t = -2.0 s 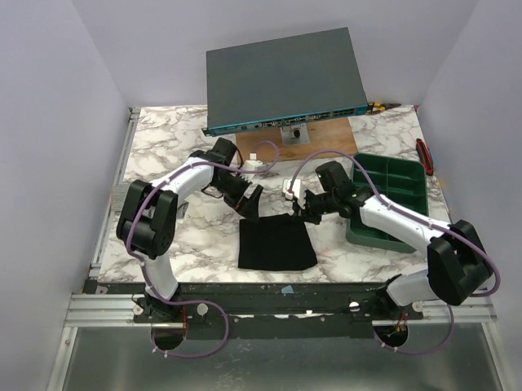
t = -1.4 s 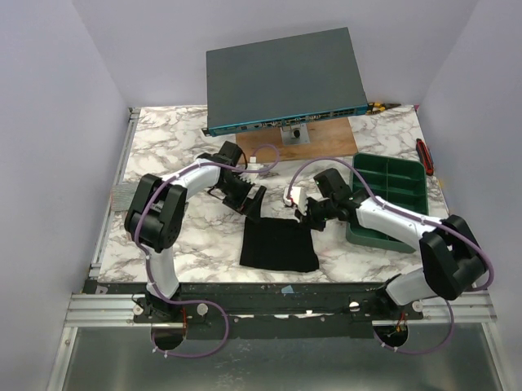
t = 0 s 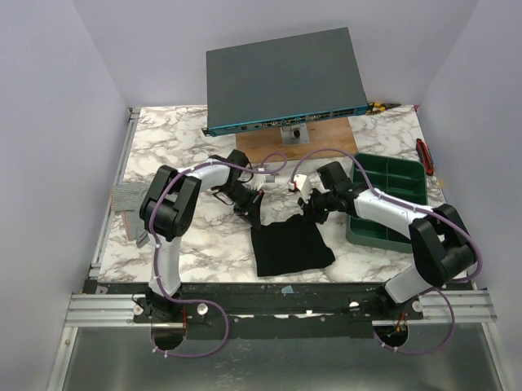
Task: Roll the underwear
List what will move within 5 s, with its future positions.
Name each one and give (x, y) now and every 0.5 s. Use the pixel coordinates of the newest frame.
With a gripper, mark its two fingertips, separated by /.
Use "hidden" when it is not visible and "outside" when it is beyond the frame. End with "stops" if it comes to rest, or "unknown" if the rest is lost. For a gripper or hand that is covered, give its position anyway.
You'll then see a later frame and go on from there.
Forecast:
black underwear: (291, 247) (291, 240) (288, 235) (288, 236) (290, 238) (296, 244) (303, 249) (309, 251) (309, 249) (302, 239) (301, 229)
robot's left gripper: (260, 228)/(261, 229) (262, 220)/(262, 220) (257, 216)/(257, 216) (257, 218)/(257, 219) (263, 222)/(263, 222) (268, 234)/(268, 234) (277, 250)/(277, 251) (278, 244)/(278, 245) (280, 241)/(280, 241) (265, 215)/(265, 216) (262, 210)/(262, 211)
robot's right gripper: (304, 217)/(304, 217) (305, 214)/(305, 214) (304, 205)/(304, 205) (307, 213)/(307, 213) (309, 215)/(309, 215) (314, 224)/(314, 224) (319, 230)/(319, 229) (328, 235)/(328, 235) (333, 231)/(333, 231) (320, 209)/(320, 209) (316, 204)/(316, 204)

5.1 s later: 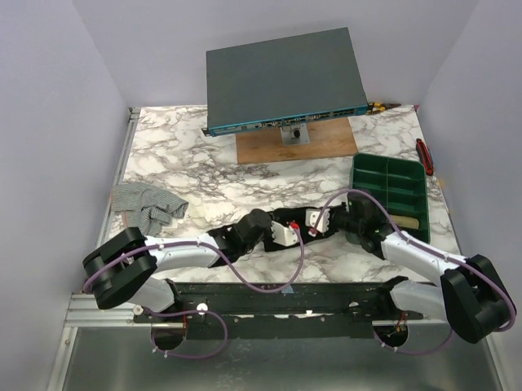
black underwear: (300, 227) (303, 228) (305, 234) (306, 240) (309, 243) stops
robot's left gripper: (264, 214)/(264, 214) (276, 229)/(276, 230) (283, 245)/(283, 245) (290, 250)/(290, 250) (291, 254)/(290, 254) (293, 254)/(292, 256) (292, 242)/(286, 266) (269, 210)/(275, 240) (279, 233)/(282, 263) (292, 244)/(293, 261) (293, 251)/(293, 259)
robot's right gripper: (318, 209)/(318, 209) (321, 210)/(321, 210) (330, 220)/(330, 214) (339, 222)/(340, 213) (332, 213)/(335, 203) (321, 224)/(323, 216) (328, 237)/(329, 232) (329, 233)/(330, 226) (326, 232)/(328, 225) (330, 227)/(331, 221) (331, 232)/(332, 225)

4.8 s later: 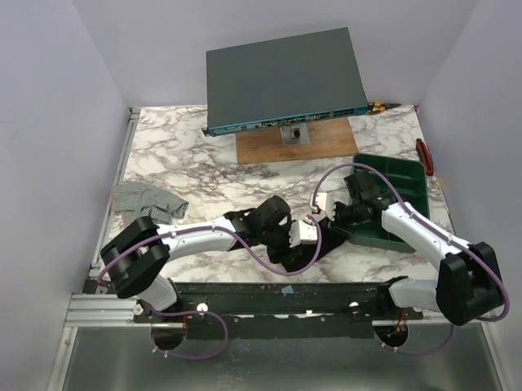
black underwear: (308, 246) (308, 246) (308, 246) (308, 249) (308, 252) (310, 249) (312, 243) (310, 243) (307, 244) (294, 240) (276, 235)
robot's left gripper: (292, 248)/(293, 261) (293, 254)/(293, 254) (294, 252)/(294, 253) (295, 254)/(295, 254) (297, 273)/(297, 274) (297, 264)/(296, 278) (297, 259)/(295, 282) (293, 248)/(291, 278) (271, 209)/(278, 239) (233, 186)/(248, 213) (210, 188)/(230, 212)
robot's right gripper: (331, 232)/(332, 225) (332, 230)/(332, 229) (332, 230)/(332, 230) (336, 237)/(336, 237) (338, 245)/(338, 245) (336, 242)/(337, 234) (330, 227)/(332, 217) (323, 226)/(326, 217) (322, 229)/(324, 221) (291, 225)/(290, 215) (266, 213)/(264, 198)

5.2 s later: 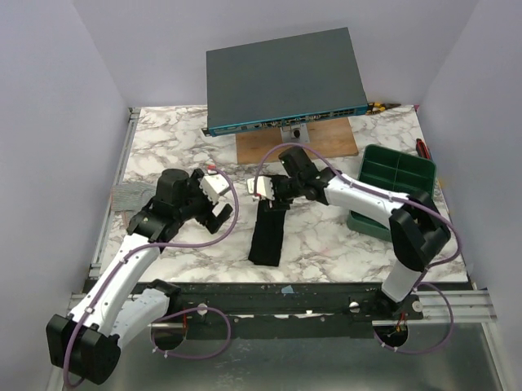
robot's left gripper: (210, 192)/(229, 215) (197, 186)/(220, 203) (191, 183)/(214, 198) (189, 182)/(212, 198) (183, 179)/(208, 194) (181, 173)/(207, 189) (190, 178)/(214, 193) (191, 185)/(214, 199) (192, 185)/(215, 200) (192, 185)/(215, 200) (193, 190)/(215, 207)
robot's right gripper: (267, 207)/(264, 191) (268, 240)/(266, 224) (265, 254)/(263, 241) (266, 252)/(264, 231) (267, 247)/(269, 224) (272, 230)/(281, 203) (277, 251)/(281, 222) (273, 271)/(270, 245) (273, 267)/(270, 247) (273, 264)/(272, 254) (274, 257)/(274, 255)

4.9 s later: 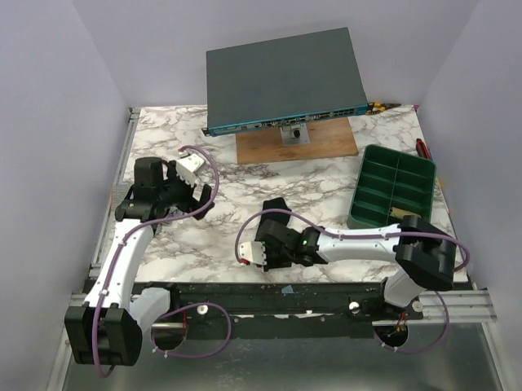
black underwear: (272, 229) (281, 227) (287, 226) (291, 224) stops
robot's left gripper: (192, 186)/(214, 203) (210, 202)/(227, 226) (238, 215)/(247, 244) (263, 230)/(264, 258) (276, 232)/(274, 259) (285, 231)/(283, 253) (283, 231)/(281, 259) (282, 233)/(278, 261) (283, 234)/(278, 257) (283, 243)/(282, 250) (285, 249)/(284, 250)
robot's right gripper: (272, 259)/(272, 257) (281, 251)/(281, 250) (285, 249)/(285, 248) (286, 246)/(286, 245) (288, 249)/(288, 248) (289, 249)/(289, 249) (289, 250)/(289, 249) (289, 250)/(289, 249) (290, 250)/(290, 250) (290, 251)/(290, 250) (293, 246)/(293, 241)

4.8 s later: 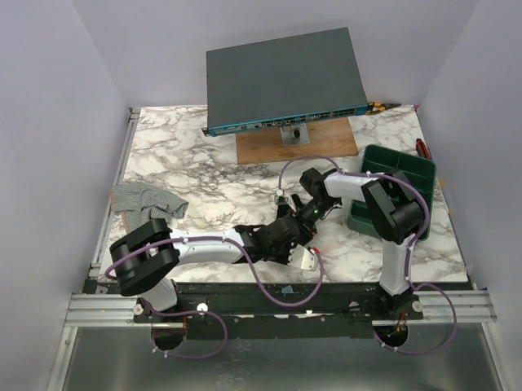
black underwear: (291, 224) (291, 224) (289, 225) (288, 226) (288, 226) (287, 226) (287, 226) (286, 226) (286, 226) (284, 227) (279, 227)
robot's left gripper: (284, 249)/(283, 250) (285, 250)/(285, 251) (286, 248)/(286, 249) (288, 246)/(288, 248) (287, 245)/(287, 246) (287, 242)/(287, 242) (287, 240)/(287, 240) (287, 240)/(287, 240) (286, 240)/(287, 240) (283, 240)/(285, 239) (265, 227)/(273, 227)
robot's right gripper: (292, 250)/(292, 248) (293, 239)/(295, 230) (298, 223)/(302, 213) (307, 214)/(314, 204) (316, 212)/(324, 201) (323, 224)/(329, 210) (300, 247)/(302, 231) (298, 252)/(298, 235) (295, 246)/(294, 233) (291, 237)/(291, 237) (288, 241)/(288, 240)

